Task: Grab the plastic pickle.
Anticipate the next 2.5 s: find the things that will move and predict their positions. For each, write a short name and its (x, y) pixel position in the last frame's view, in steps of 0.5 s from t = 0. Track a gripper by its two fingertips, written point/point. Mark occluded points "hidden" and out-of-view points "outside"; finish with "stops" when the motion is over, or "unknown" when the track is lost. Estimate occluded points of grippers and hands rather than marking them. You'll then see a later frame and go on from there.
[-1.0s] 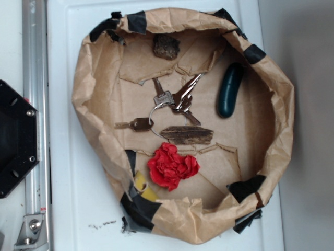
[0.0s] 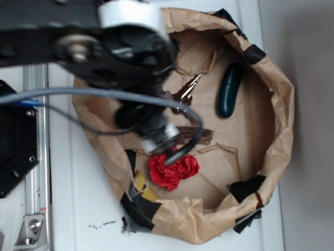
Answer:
black robot gripper: (119, 86)/(156, 78) (176, 86)/(214, 87) (204, 78)/(241, 86) (213, 83)/(245, 91) (220, 90)/(238, 94) (180, 99)/(199, 104)

